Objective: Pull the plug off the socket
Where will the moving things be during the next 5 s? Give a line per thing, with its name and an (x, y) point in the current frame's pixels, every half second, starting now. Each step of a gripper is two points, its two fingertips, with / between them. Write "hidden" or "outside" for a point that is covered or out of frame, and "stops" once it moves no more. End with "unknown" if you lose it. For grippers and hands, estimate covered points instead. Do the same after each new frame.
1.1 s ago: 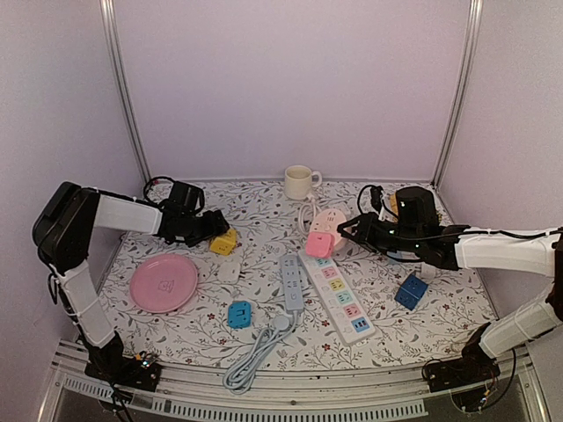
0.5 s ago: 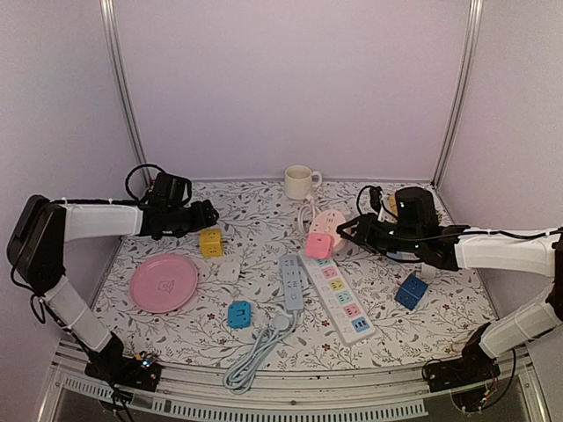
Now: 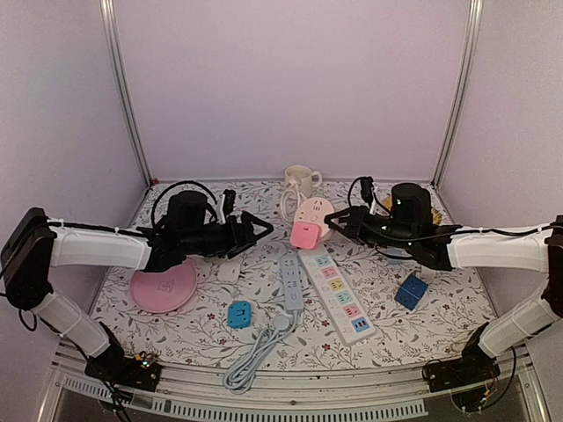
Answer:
pink square plug adapter: (305, 235) (298, 225) (296, 222) (299, 222) (296, 217) (293, 213) (294, 211) (281, 212) (257, 226) (248, 239) (251, 238)
round pale pink socket with cord: (312, 217) (304, 206) (303, 203) (305, 202) (300, 197) (294, 193) (293, 201) (287, 209) (271, 213) (265, 221) (270, 227)
robot's left gripper: (256, 241)/(272, 229) (286, 237)/(295, 224) (291, 232)/(294, 224) (294, 230)/(296, 226) (292, 224)/(293, 221) (288, 220)/(289, 218) (294, 222)/(294, 221) (272, 217)/(272, 217) (248, 235)/(251, 233) (243, 245)/(248, 244) (245, 241)/(250, 241)
robot's right gripper: (325, 220)/(330, 223) (318, 209)/(321, 213) (318, 208)/(321, 212) (321, 208)/(325, 210) (317, 204)/(321, 206) (310, 197)/(313, 199) (309, 203)/(313, 205) (305, 210)/(309, 213) (278, 212)/(282, 215) (273, 219)/(280, 222) (275, 202)/(297, 209)

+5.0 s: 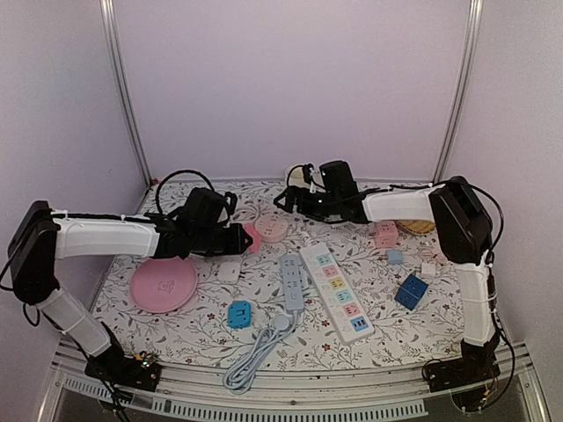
pink square plug adapter: (251, 238) hidden hidden hidden hidden (258, 249) stops
robot's left gripper: (245, 241)/(250, 241) (251, 246)/(256, 247) (247, 259)/(262, 265) (253, 255)/(273, 263) (263, 251)/(284, 259) (255, 239)/(275, 243) (244, 240)/(266, 243) (209, 230)/(239, 230) (169, 224)/(198, 216) (139, 226)/(168, 218) (116, 233)/(147, 227)
robot's right gripper: (275, 202)/(297, 209) (323, 199)/(349, 205) (357, 218)/(383, 223) (365, 223)/(392, 229) (366, 225)/(394, 230) (366, 225)/(394, 231) (368, 226)/(396, 232) (392, 216)/(420, 226) (429, 204)/(455, 216) (437, 223)/(465, 231) (430, 217)/(459, 219)

